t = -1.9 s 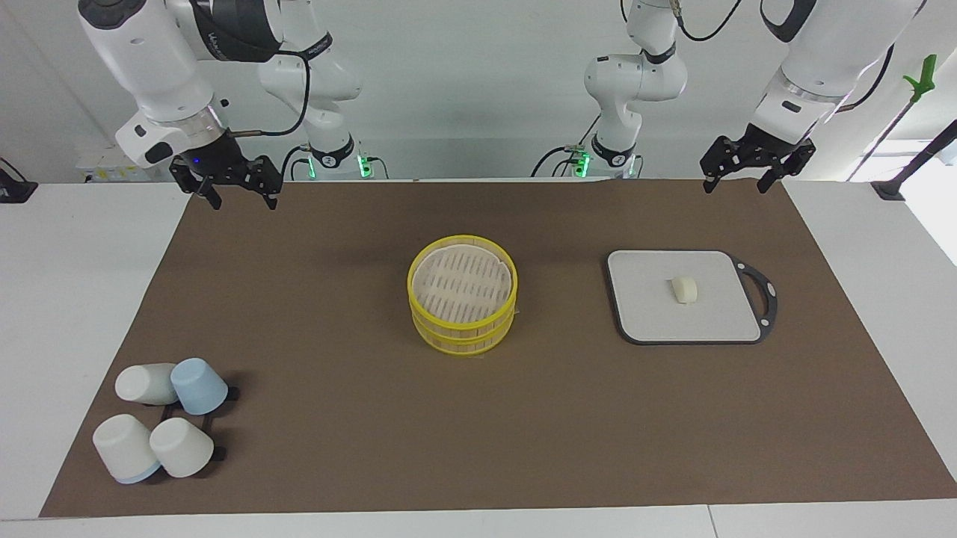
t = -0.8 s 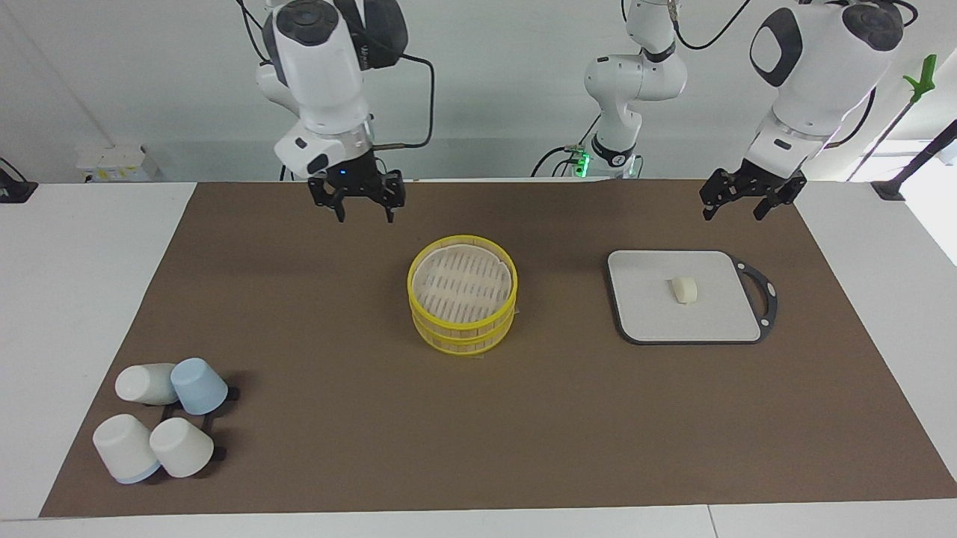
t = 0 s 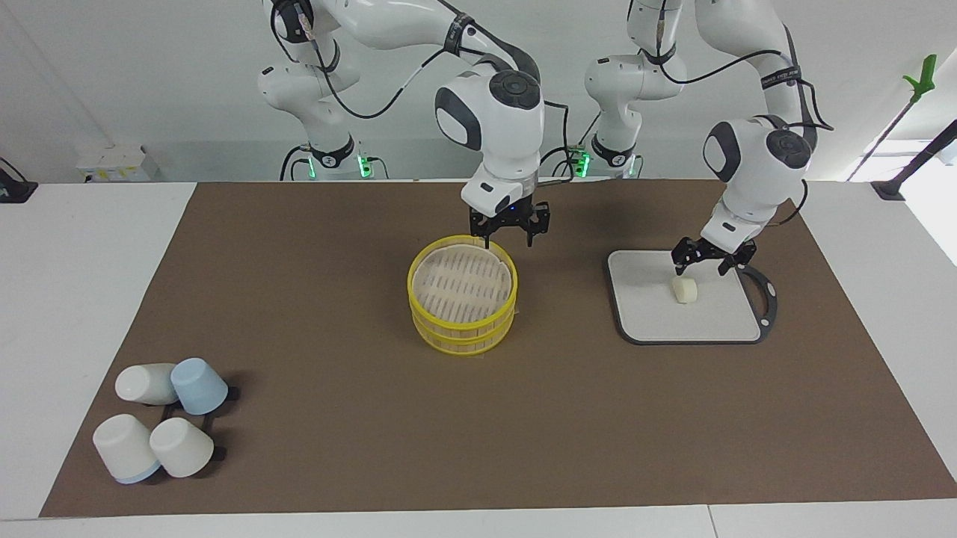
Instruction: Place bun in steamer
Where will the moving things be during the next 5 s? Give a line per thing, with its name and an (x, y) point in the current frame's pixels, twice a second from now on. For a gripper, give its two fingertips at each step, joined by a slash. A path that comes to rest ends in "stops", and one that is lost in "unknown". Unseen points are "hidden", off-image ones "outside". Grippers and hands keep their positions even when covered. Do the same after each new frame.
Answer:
yellow-rimmed steamer lid: (462, 287) (462, 287) (462, 287) (461, 287) (442, 287) (323, 319) (264, 346) (266, 347) (268, 344) (282, 332) (352, 298)
small white bun: (683, 290) (683, 290) (684, 291) (688, 291) (692, 281) (633, 270) (500, 277) (468, 292) stops
robot's left gripper: (682, 273)/(722, 273) (668, 288)/(706, 288) (668, 289)/(700, 290) (677, 292)/(691, 292) (683, 281)/(697, 281) (626, 269)/(642, 267) (489, 277)/(504, 277) (457, 299)/(472, 301) (449, 300)/(479, 302) (490, 273)/(532, 272) (595, 232)/(640, 228)
robot's right gripper: (488, 247)/(527, 245) (494, 262)/(532, 261) (491, 271)/(527, 270) (507, 278)/(516, 278) (498, 278)/(502, 278) (387, 297)/(392, 297) (323, 313)/(328, 312) (328, 313)/(333, 311) (329, 312)/(334, 311) (341, 308)/(345, 307) (413, 288)/(417, 288)

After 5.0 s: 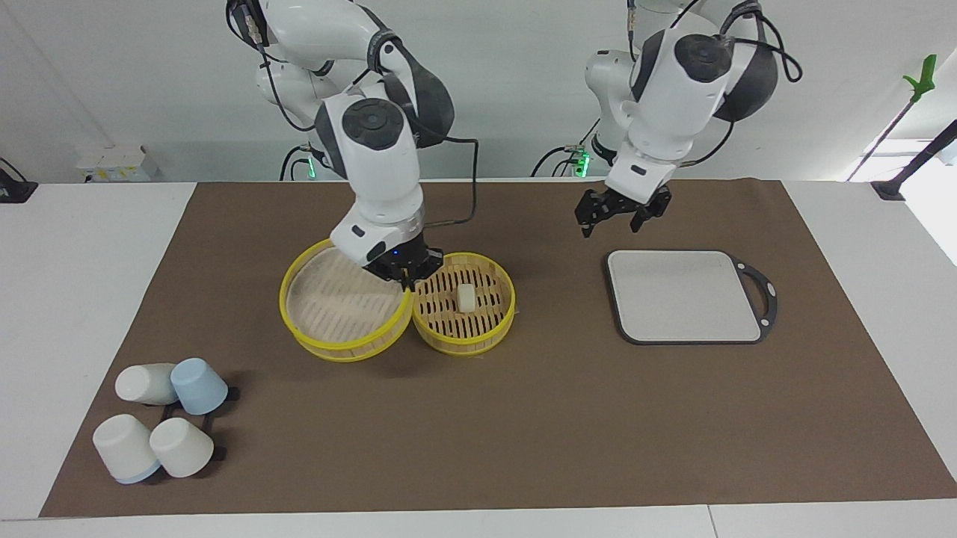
yellow-rimmed steamer lid: (347, 300) (395, 278) (437, 267) (455, 277) (458, 282) stops
robot's left gripper: (583, 236)/(627, 231) (691, 204)/(738, 201) (710, 197)/(758, 194) (716, 193)/(765, 191) (721, 202)/(769, 199) stops
robot's right gripper: (403, 290)/(408, 290) (465, 263)/(469, 263) (497, 263)/(501, 263) (506, 275)/(510, 275) (510, 279)/(514, 279) (511, 282)/(515, 282) (514, 284)/(517, 284) (513, 284)/(517, 284) (509, 284)/(520, 284) (470, 276)/(512, 276) (353, 271)/(405, 268)

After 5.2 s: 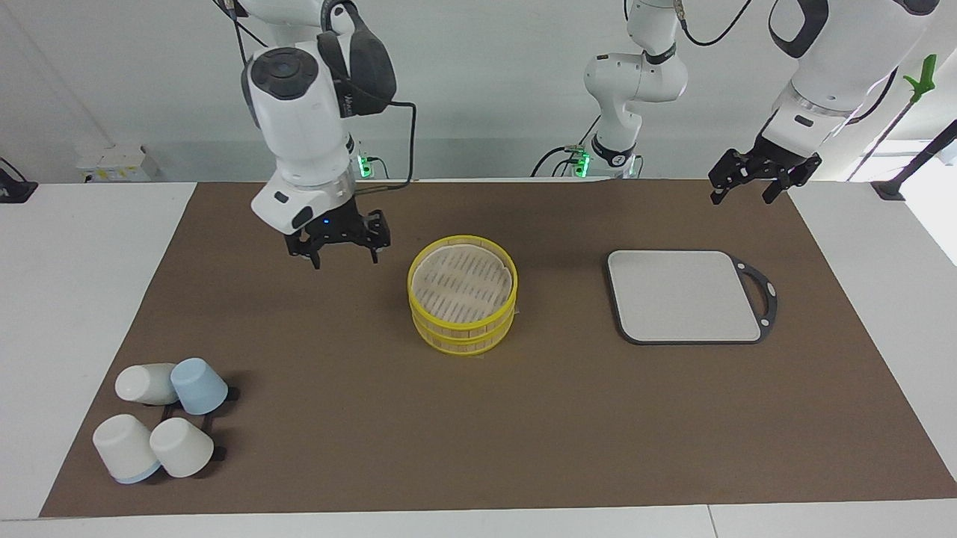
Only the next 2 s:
robot's right gripper: (320, 265)/(373, 260) (256, 215)/(312, 212) (206, 212)/(261, 210) (205, 203)/(260, 202) (205, 204)/(260, 203)

